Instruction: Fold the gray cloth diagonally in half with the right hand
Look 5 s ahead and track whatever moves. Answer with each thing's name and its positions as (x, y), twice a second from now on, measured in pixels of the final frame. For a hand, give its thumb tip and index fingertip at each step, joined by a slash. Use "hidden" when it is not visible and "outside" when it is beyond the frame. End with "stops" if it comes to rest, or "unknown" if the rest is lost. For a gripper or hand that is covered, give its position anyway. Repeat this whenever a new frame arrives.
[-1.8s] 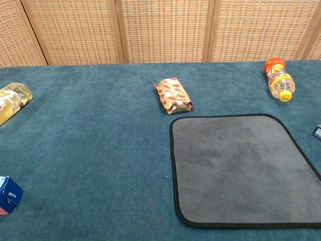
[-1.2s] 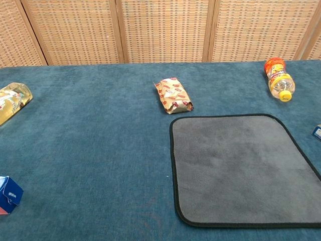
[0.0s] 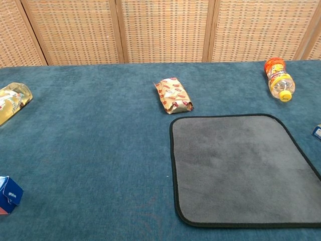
gray and green cloth: (248, 172) (248, 172) (248, 172) (248, 172) (248, 172) (248, 172) (247, 171) (247, 171) (246, 170) (243, 168) (237, 166)
right robot hand: outside (320, 195)/(316, 170) (320, 198)/(317, 173) (320, 201)/(315, 177) (320, 205)/(313, 181) (320, 205)/(313, 183) (320, 200)/(314, 180) (320, 197)/(320, 187) (320, 192)/(320, 184) (320, 185)/(320, 178) (314, 164)/(312, 156)

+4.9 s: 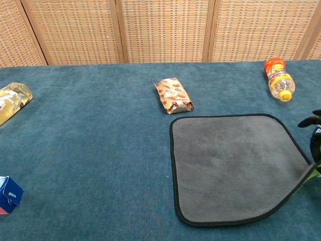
gray and green cloth: (238, 167) (232, 163) (229, 153) (228, 148) (224, 151) (220, 154) (217, 155) (214, 155) (211, 154) stops
right robot hand: (319, 170)/(316, 161) (293, 144)/(292, 137) (278, 126)/(277, 117) (269, 119)/(269, 111) (256, 118)/(256, 111) (240, 117)/(240, 111) (225, 117)/(225, 112) (213, 117)/(211, 112) (200, 117)/(199, 111) (196, 114)/(195, 109) (196, 113)/(195, 108)

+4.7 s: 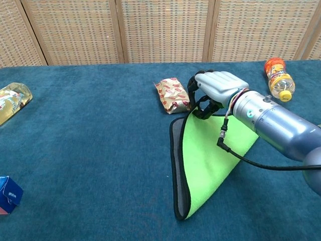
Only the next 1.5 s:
right robot hand: (195, 112)/(194, 107) (197, 113)/(196, 108) (199, 119)/(195, 109) (205, 119)/(198, 102)

